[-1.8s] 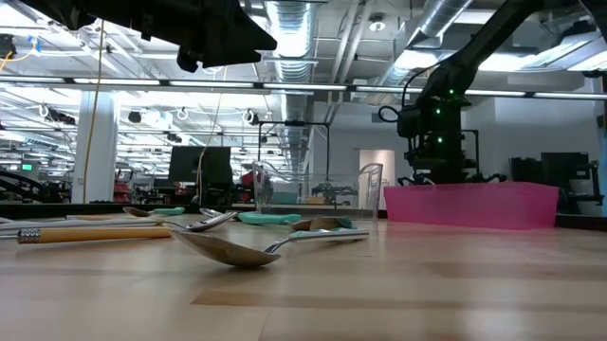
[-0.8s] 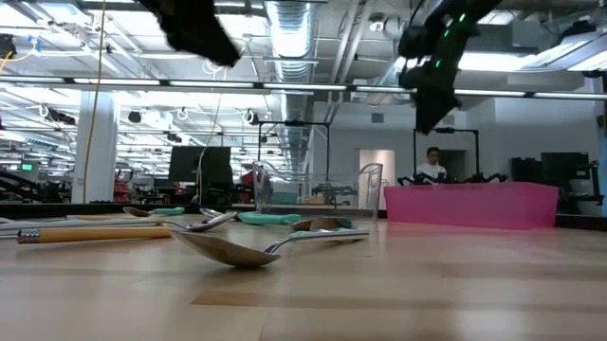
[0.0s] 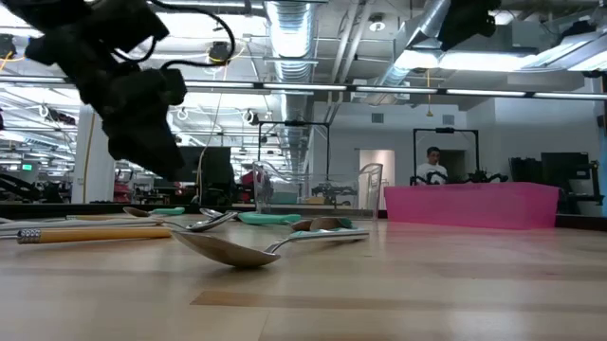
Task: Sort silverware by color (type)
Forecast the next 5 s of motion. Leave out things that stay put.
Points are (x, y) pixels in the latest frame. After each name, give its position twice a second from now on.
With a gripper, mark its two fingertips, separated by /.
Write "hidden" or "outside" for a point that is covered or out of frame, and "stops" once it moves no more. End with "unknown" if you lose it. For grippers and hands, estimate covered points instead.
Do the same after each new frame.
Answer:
gray-handled spoon: (119, 224) (119, 224) (119, 224) (119, 224) (119, 223) (159, 185) (211, 120) (225, 87) (224, 81) stops
robot's left gripper: (174, 178)/(179, 167) (167, 166)/(167, 160) (153, 197)/(151, 199) (139, 237)/(137, 246) (134, 243)/(134, 244) (188, 185)/(189, 186) (226, 115)/(226, 116) (233, 83)/(234, 84) (234, 76)/(235, 77) (238, 71)/(238, 73) (243, 75)/(244, 76)
robot's right gripper: (438, 41)/(442, 50) (434, 40)/(436, 49) (425, 56)/(428, 64) (424, 59)/(427, 67) (421, 57)/(424, 65) (395, 35)/(399, 44) (346, 58)/(353, 66) (321, 50)/(331, 60) (297, 43)/(309, 58) (282, 53)/(294, 69) (286, 67)/(289, 70)

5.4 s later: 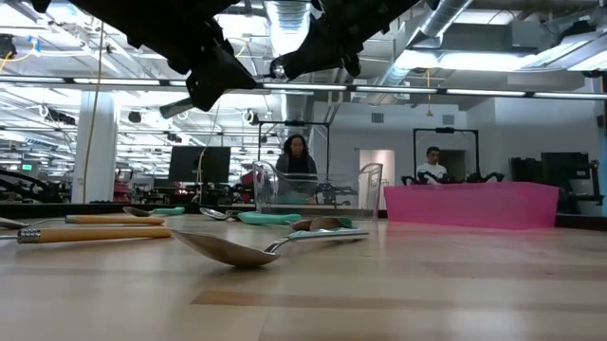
gray-handled spoon: (231, 88) (249, 92) (292, 62) (327, 88) (317, 150) (315, 178) (317, 188) (315, 191) (313, 193) (315, 198) (317, 212)
robot's left gripper: (249, 79)/(251, 83) (231, 41)/(239, 53) outside outside outside outside outside outside outside outside outside
robot's right gripper: (289, 71)/(289, 71) (300, 71)/(300, 72) (330, 53)/(330, 54) (350, 97)/(350, 97) (342, 147)/(343, 147) (342, 168)/(342, 168) (344, 170)/(345, 170) (339, 184)/(340, 185) (340, 186)/(342, 187) (338, 185)/(342, 187) (332, 143)/(339, 148)

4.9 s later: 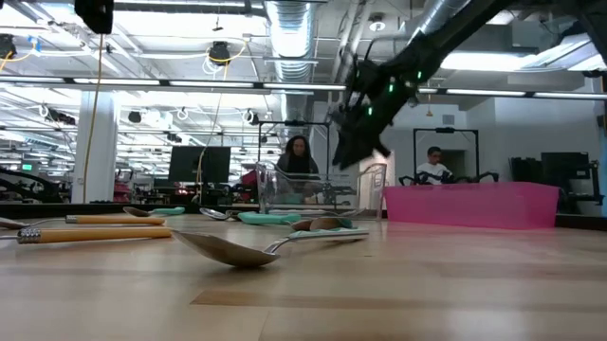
wooden-handled spoon: (76, 221) (76, 221) (76, 221) (76, 221) (76, 221) (76, 221) (77, 215) (121, 173) (226, 198) (238, 214) (238, 214)
robot's left gripper: outside (149, 55)/(144, 37) (147, 134)/(147, 128) (142, 175)/(144, 178) (126, 203)/(130, 212) (112, 226)/(116, 234) (121, 224)/(122, 225) (162, 130)/(162, 130) (168, 83)/(168, 83) (192, 106)/(195, 102) (213, 165)/(219, 165)
robot's right gripper: (331, 162)/(339, 167) (359, 71)/(363, 77) (401, 35)/(405, 42) (408, 56)/(411, 63) (406, 65)/(409, 70) (406, 65)/(409, 71) (404, 60)/(408, 66) (379, 22)/(382, 32) (369, 48)/(371, 58) stops

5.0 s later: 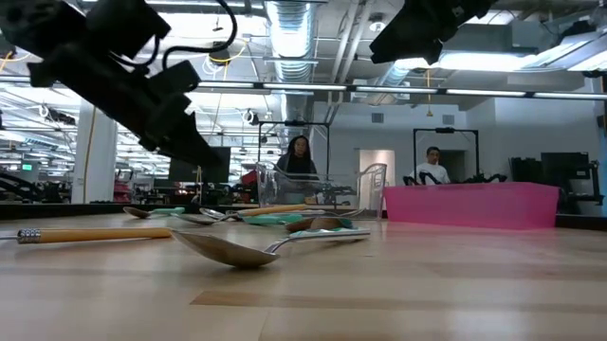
wooden-handled spoon: (238, 214) (238, 214) (238, 214) (238, 214) (238, 213) (226, 152) (211, 75) (196, 10) (181, 0) (174, 0) (172, 0)
robot's left gripper: (213, 165)/(219, 165) (226, 163)/(231, 162) (232, 188)/(236, 189) (230, 224)/(235, 228) (230, 232)/(230, 232) (239, 194)/(240, 194) (236, 88)/(236, 88) outside outside outside outside
robot's right gripper: (372, 48)/(373, 59) (372, 47)/(373, 59) (373, 48)/(374, 60) (375, 52)/(376, 63) (375, 52)/(376, 63) (378, 41)/(378, 54) outside/(391, 12) outside outside outside outside

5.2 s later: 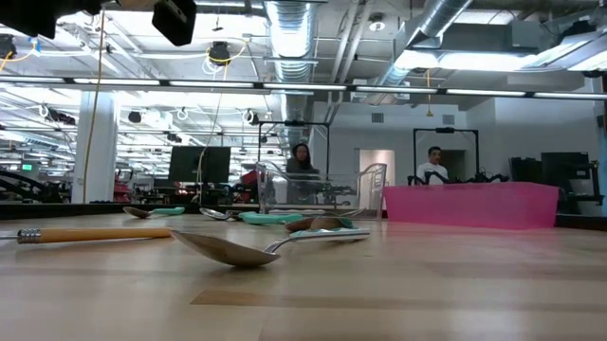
wooden-handled spoon: (171, 0) (171, 0) (171, 0) (244, 16) (318, 33) (392, 49) hidden hidden hidden hidden hidden
robot's left gripper: outside outside outside outside outside outside (227, 15)/outside (231, 23)/outside (233, 30)/(226, 4) stops

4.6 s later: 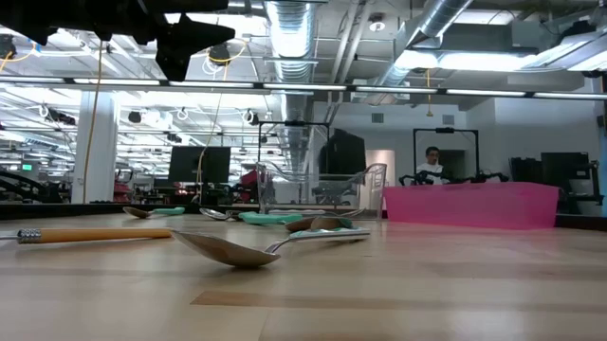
robot's left gripper: (233, 32)/(227, 7) (233, 32)/(227, 7) (233, 32)/(227, 6) (233, 32)/(227, 6) (230, 26)/outside (210, 85)/(212, 70) (216, 86)/(214, 71) (209, 83)/(202, 66) (232, 90)/(224, 74) (225, 94)/(215, 78) (221, 94)/(211, 78)
robot's right gripper: outside outside outside outside outside outside outside outside outside (293, 87)/(307, 94) (268, 155)/(288, 161)

